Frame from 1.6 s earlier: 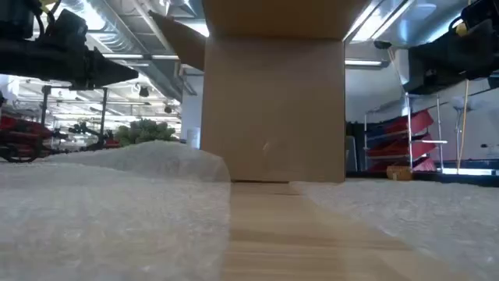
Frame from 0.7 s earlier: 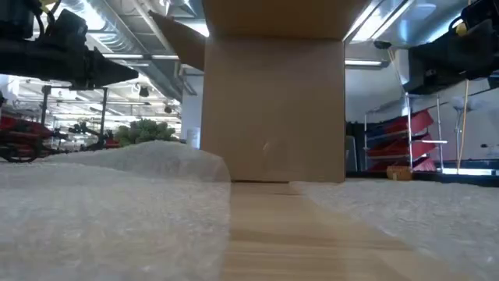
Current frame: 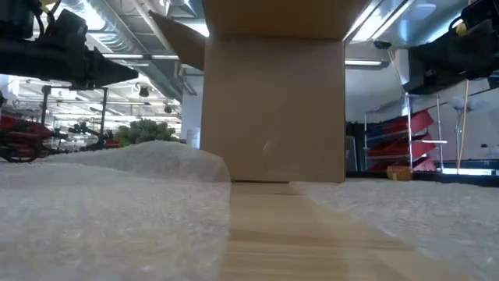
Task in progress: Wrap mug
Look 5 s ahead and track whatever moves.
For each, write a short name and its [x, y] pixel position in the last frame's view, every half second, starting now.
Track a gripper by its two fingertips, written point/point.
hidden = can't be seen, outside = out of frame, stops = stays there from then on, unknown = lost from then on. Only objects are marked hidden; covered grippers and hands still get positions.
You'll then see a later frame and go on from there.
red patterned mug: hidden hidden hidden hidden hidden hidden hidden hidden hidden [478, 75] [466, 117]
right gripper: [409, 52]/[412, 56] [412, 44]/[415, 48] [414, 38]/[418, 42] outside outside outside outside outside outside outside [472, 75]/[453, 81]

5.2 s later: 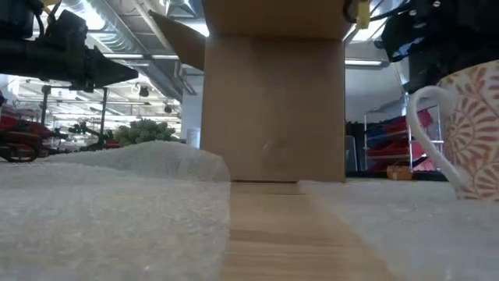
bubble wrap sheet: [416, 220] [416, 220] [416, 220] [416, 220] [416, 220] [416, 219] [417, 186] [411, 135] [400, 121] [396, 130] [396, 135]
right gripper: [468, 90]/[448, 94] outside outside outside outside outside outside outside [477, 22]/[483, 27] [474, 23]/[481, 27] [472, 23]/[479, 28]

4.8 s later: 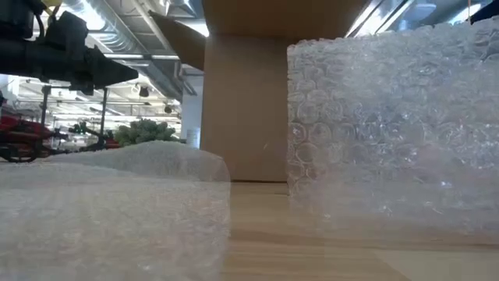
bubble wrap sheet: [396, 131] [396, 140] [396, 150] [403, 146] [410, 141] [415, 138] [415, 135] [415, 132] [418, 139] [421, 151] [419, 148]
left gripper: [138, 74]/[134, 76] [138, 74]/[134, 76] [138, 74]/[134, 76] [138, 74]/[134, 76] [138, 74]/[134, 76] [140, 70]/[136, 72] [144, 60]/[140, 62] [148, 50]/[144, 52] [160, 58]/[156, 60] [175, 75]/[171, 76] [182, 76]/[178, 78]
right gripper: [472, 23]/[479, 28] outside outside outside outside [459, 62]/[470, 69] [456, 42]/[473, 57] [453, 22]/[476, 44] outside outside outside

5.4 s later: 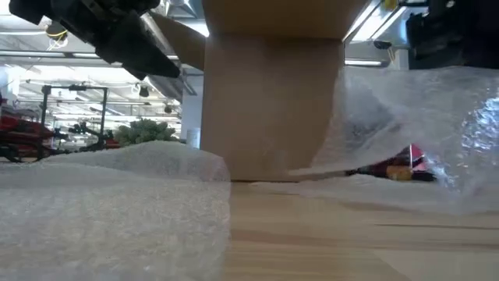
red patterned mug: hidden [464, 144] [465, 148] [464, 147] [463, 145] [462, 143] [459, 141] [455, 140] [451, 139] [452, 139] [448, 136]
bubble wrap sheet: [411, 139] [414, 148] [414, 151] [413, 149] [411, 146] [409, 143] [408, 142] [408, 142] [407, 143] [404, 142] [397, 137]
left gripper: [179, 73]/[175, 75] [180, 73]/[176, 75] [180, 73]/[176, 75] [180, 73]/[176, 75] [180, 73]/[176, 75] [180, 73]/[176, 75] [180, 73]/[176, 75] [168, 63]/[142, 74] [188, 64]/[149, 78] [266, 92]/[205, 102] [305, 91]/[285, 96]
right gripper: [456, 98]/[468, 100] [479, 84]/[491, 87] outside outside outside [460, 92]/[473, 94] [455, 95]/[469, 96] [451, 97]/[465, 99] [446, 97]/[460, 99] [441, 94]/[457, 96] [436, 82]/[453, 84]

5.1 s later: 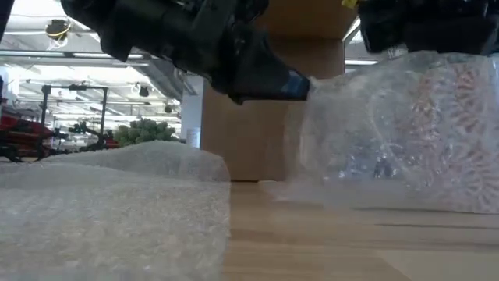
red patterned mug: [448, 136] [451, 134] [451, 133] [383, 134] [357, 133] [349, 133] [375, 141] [369, 136] [362, 127] [366, 127] [356, 129]
bubble wrap sheet: [395, 136] [395, 133] [395, 131] [368, 132] [351, 131] [345, 132] [365, 138] [361, 137] [358, 131] [362, 131] [352, 130]
left gripper: [310, 89]/[302, 94] [307, 84]/[301, 89] [309, 80]/[302, 87] [315, 76]/[308, 82] [333, 72]/[326, 79] [327, 80]/[319, 85] [331, 103]/[321, 110] [331, 101]/[321, 108] [337, 84]/[327, 91] [342, 83]/[332, 89] [347, 76]/[338, 81]
right gripper: [435, 80]/[452, 81] outside outside [475, 131]/[464, 124] [435, 127]/[427, 120] [421, 136]/[413, 126] outside [460, 131]/[450, 123] [458, 151]/[450, 144] [454, 131]/[446, 123] [432, 177]/[425, 167]

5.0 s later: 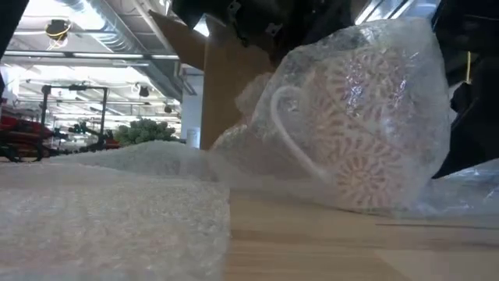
left gripper: [347, 76]/[338, 81] [346, 76]/[337, 81] [347, 67]/[320, 72] [322, 58]/[272, 61] [229, 86]/[221, 86] [299, 56]/[284, 65] [302, 78]/[291, 84] stops
right gripper: [432, 177]/[425, 167] [425, 111]/[418, 104] [415, 70]/[407, 65] [402, 66]/[394, 62] [402, 66]/[394, 62] [400, 64]/[392, 60] [391, 55]/[385, 50] [357, 20]/[429, 22] [398, 64]/[418, 62] [373, 14]/[384, 11] [366, 51]/[380, 50]

